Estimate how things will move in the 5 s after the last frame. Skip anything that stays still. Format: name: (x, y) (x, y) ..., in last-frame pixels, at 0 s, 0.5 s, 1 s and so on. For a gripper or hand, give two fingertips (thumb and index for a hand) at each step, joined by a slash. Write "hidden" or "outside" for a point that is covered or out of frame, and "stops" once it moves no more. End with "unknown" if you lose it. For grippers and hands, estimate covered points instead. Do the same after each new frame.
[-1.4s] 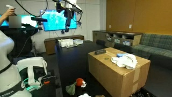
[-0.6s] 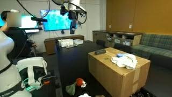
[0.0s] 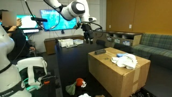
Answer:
white towel: (125, 61) (125, 61) (125, 61) (125, 61) (126, 62) (127, 62) (126, 61) (124, 58) (118, 59) (110, 83) (110, 95)
human hand on the left: (19, 19)/(21, 20) (21, 23)/(24, 24) (24, 27)/(26, 28) (25, 31)/(28, 32) (23, 35)/(26, 37) (21, 34)/(23, 36) outside outside outside outside outside
human hand on the right: (33, 48)/(35, 50) (33, 48)/(34, 50) (32, 49)/(33, 50) (31, 49)/(33, 51) (31, 49)/(32, 51) (32, 49)/(33, 51) (32, 49)/(33, 51) (32, 49)/(33, 51) (32, 49)/(33, 51) (31, 50)/(32, 52) (30, 50)/(31, 52)
gripper: (92, 44)/(88, 44) (104, 52)/(100, 50) (112, 57)/(108, 54) (117, 56)/(114, 53) (121, 65)/(119, 62) (123, 67)/(122, 65) (120, 63)/(120, 63) (119, 57)/(119, 57) (110, 53)/(110, 53) (101, 77)/(101, 77) outside

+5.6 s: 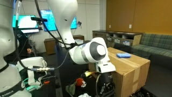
brown plush moose: hidden hidden hidden hidden hidden hidden hidden hidden (105, 95) (106, 82) (105, 58)
human hand on the left: outside outside outside outside outside outside outside outside outside (15, 20)/(17, 21) (19, 15)/(21, 16)
human hand on the right: (30, 50)/(31, 52) (29, 50)/(30, 52) (29, 50)/(30, 53) (29, 50)/(30, 53) (29, 51)/(29, 53) (28, 51)/(29, 54) (28, 51)/(29, 54) (28, 51)/(29, 53) (30, 50)/(31, 52) (33, 51)/(34, 53) (35, 50)/(36, 53)
gripper: outside outside/(108, 95) outside/(97, 90) outside/(94, 92) outside/(94, 93) outside/(96, 96) outside outside (100, 96)/(100, 95) (99, 79)/(98, 79) (99, 56)/(99, 56)

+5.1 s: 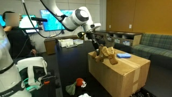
brown plush moose: (105, 55) (107, 55) (108, 63) (110, 61) (115, 54) (117, 58) (118, 59) stops
human hand on the left: (20, 15)/(22, 16) (23, 21)/(25, 22) (24, 26)/(26, 27) (22, 21)/(24, 22) (25, 20)/(28, 21) (27, 27)/(30, 29) (29, 25)/(32, 26) (34, 22)/(36, 22) (41, 22)/(44, 23) (45, 23)/(47, 24) (44, 26)/(47, 27)
human hand on the right: (35, 50)/(36, 53) (35, 50)/(36, 53) (34, 50)/(35, 53) (34, 50)/(35, 53) (34, 50)/(35, 53) (34, 50)/(35, 53) (35, 50)/(36, 53) (38, 50)/(39, 52) (42, 49)/(44, 51) (44, 49)/(46, 51) (45, 49)/(46, 52)
gripper: (99, 54)/(99, 54) (102, 51)/(102, 51) (105, 61)/(105, 61) (108, 60)/(108, 59) (112, 52)/(112, 51) (114, 55)/(114, 55) (115, 59)/(115, 58) (104, 54)/(102, 52) (97, 46)/(95, 45) (103, 44)/(101, 44) (106, 44)/(105, 43)

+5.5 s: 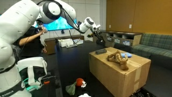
brown plush moose: (119, 60) (119, 60) (119, 60) (119, 60) (119, 60) (119, 60) (119, 60) (119, 60) (119, 60) (120, 61) (122, 61)
human hand on the left: (44, 29)/(46, 30) outside outside outside outside (25, 19)/(29, 19) (28, 19)/(31, 20) (31, 21)/(34, 22) (33, 24)/(35, 24) (34, 30)/(37, 31) (34, 29)/(36, 30)
gripper: (104, 43)/(105, 42) (104, 45)/(104, 45) (106, 48)/(104, 47) (102, 47)/(98, 47) (98, 48)/(92, 47) (99, 50)/(93, 48) (104, 47)/(99, 45) (108, 48)/(102, 45) (112, 50)/(106, 47) (119, 56)/(112, 56) (121, 56)/(114, 57)

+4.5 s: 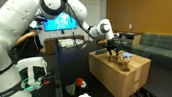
blue sponge: (125, 55) (125, 55) (125, 55) (125, 55) (125, 55) (124, 53) (120, 51) (114, 48) (110, 44) (102, 42) (90, 45)
human hand on the left: (34, 30)/(37, 31) (34, 29)/(36, 30) (35, 30)/(38, 31) (37, 31)/(40, 32) (39, 32)/(42, 33) (39, 32)/(42, 33) (38, 32)/(40, 33) outside outside (9, 14)/(12, 15) (11, 23)/(14, 24)
human hand on the right: (44, 50)/(45, 52) (43, 50)/(44, 53) (43, 50)/(44, 53) (43, 50)/(44, 53) (44, 50)/(45, 53) (44, 50)/(45, 53) (44, 50)/(45, 52) (42, 50)/(43, 52) (38, 51)/(39, 53) (37, 51)/(38, 53) (36, 50)/(37, 52)
gripper: (118, 56)/(112, 55) (121, 57)/(114, 57) (119, 53)/(113, 53) (122, 54)/(116, 53) (125, 56)/(119, 55) (124, 57)/(121, 56) (120, 56)/(119, 56) (113, 52)/(113, 51) (109, 47)/(109, 47) (101, 46)/(100, 46) (86, 49)/(86, 49)

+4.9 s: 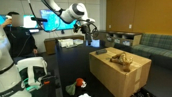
blue sponge: (93, 43) (83, 52) (85, 67) (92, 75) (96, 84) (95, 92) stops
human hand on the left: (9, 19)/(12, 20) (14, 33)/(18, 34) (17, 37)/(20, 38) (16, 37)/(18, 39) (15, 38)/(17, 40) outside outside outside outside outside outside
human hand on the right: (36, 50)/(37, 53) (35, 50)/(36, 52) (33, 51)/(34, 53) (33, 51)/(34, 53) (32, 51)/(33, 54) stops
gripper: (91, 47)/(91, 47) (79, 56)/(79, 56) (82, 70)/(81, 70) (90, 80)/(90, 79) (95, 84)/(94, 82) (96, 86)/(93, 81) (93, 90)/(87, 82) (82, 96)/(78, 86) (79, 96)/(76, 87) outside/(76, 88) outside/(75, 91)

